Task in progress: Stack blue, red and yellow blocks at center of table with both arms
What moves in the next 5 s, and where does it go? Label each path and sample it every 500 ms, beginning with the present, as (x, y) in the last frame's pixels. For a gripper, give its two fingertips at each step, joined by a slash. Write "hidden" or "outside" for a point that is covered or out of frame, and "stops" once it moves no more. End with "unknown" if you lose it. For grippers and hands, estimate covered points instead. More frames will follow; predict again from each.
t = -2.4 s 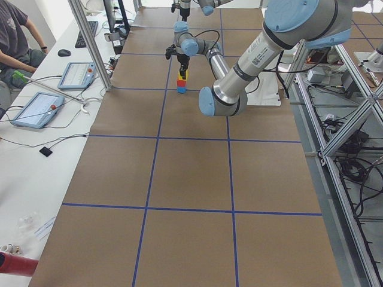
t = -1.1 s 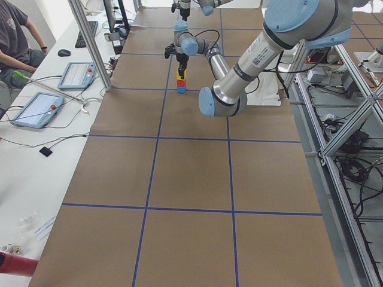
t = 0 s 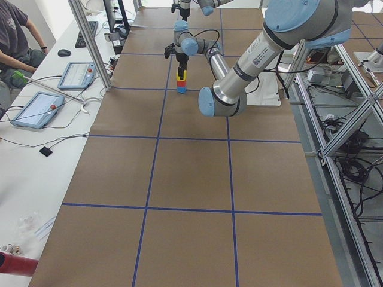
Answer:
robot's left gripper: (182, 80)/(185, 72) (180, 80)/(183, 71) (165, 118)/(173, 107) (144, 167)/(152, 150) (141, 183)/(149, 164) (142, 187)/(148, 167) (143, 186)/(149, 166) (145, 186)/(152, 166) (145, 184)/(152, 165) (144, 182)/(151, 162) (144, 180)/(151, 161)
robot's right gripper: (183, 34)/(185, 29) (183, 34)/(185, 28) (182, 22)/(184, 18) (181, 12)/(182, 9) stops

